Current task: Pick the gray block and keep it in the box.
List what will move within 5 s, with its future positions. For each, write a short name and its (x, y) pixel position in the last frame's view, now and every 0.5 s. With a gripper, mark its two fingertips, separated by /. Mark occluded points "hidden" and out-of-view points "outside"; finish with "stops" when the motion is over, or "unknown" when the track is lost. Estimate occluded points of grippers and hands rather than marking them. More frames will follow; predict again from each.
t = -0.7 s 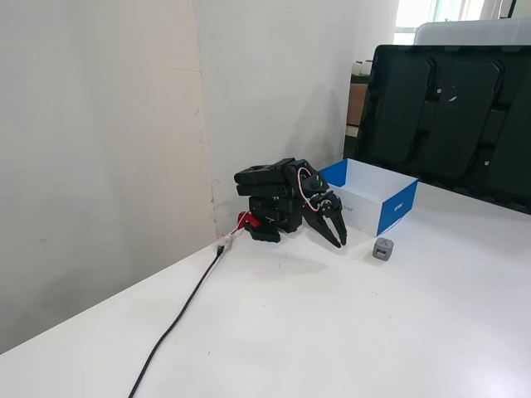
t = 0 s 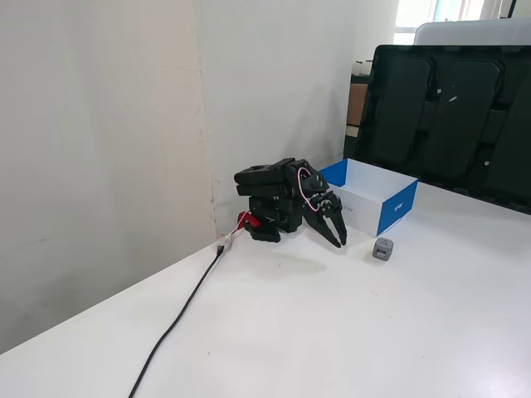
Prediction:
gray block: (382, 249) (382, 249) (382, 249) (382, 249) (382, 249) (382, 249) (382, 248) (384, 235) (387, 200) (366, 163) hidden
black gripper: (339, 247)/(344, 245) (339, 247)/(344, 245) (339, 247)/(344, 245) (346, 236)/(350, 232) (354, 226)/(375, 218) (364, 229)/(399, 222) (372, 246)/(402, 246) (374, 240)/(395, 242) (377, 206)/(398, 207) (360, 172)/(376, 167) (358, 177)/(372, 172)

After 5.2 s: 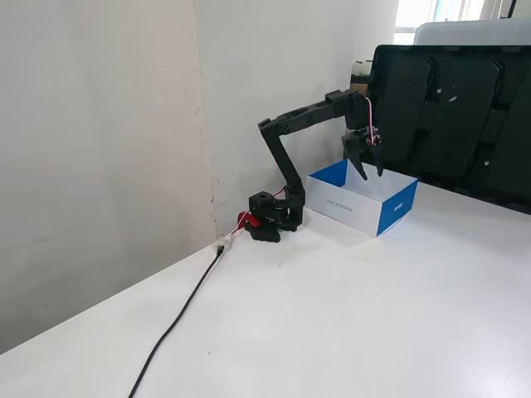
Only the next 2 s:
black gripper: (366, 180)/(380, 176) (368, 216)/(373, 214) (356, 228)/(361, 225) (344, 240)/(349, 237) (337, 247)/(342, 244)

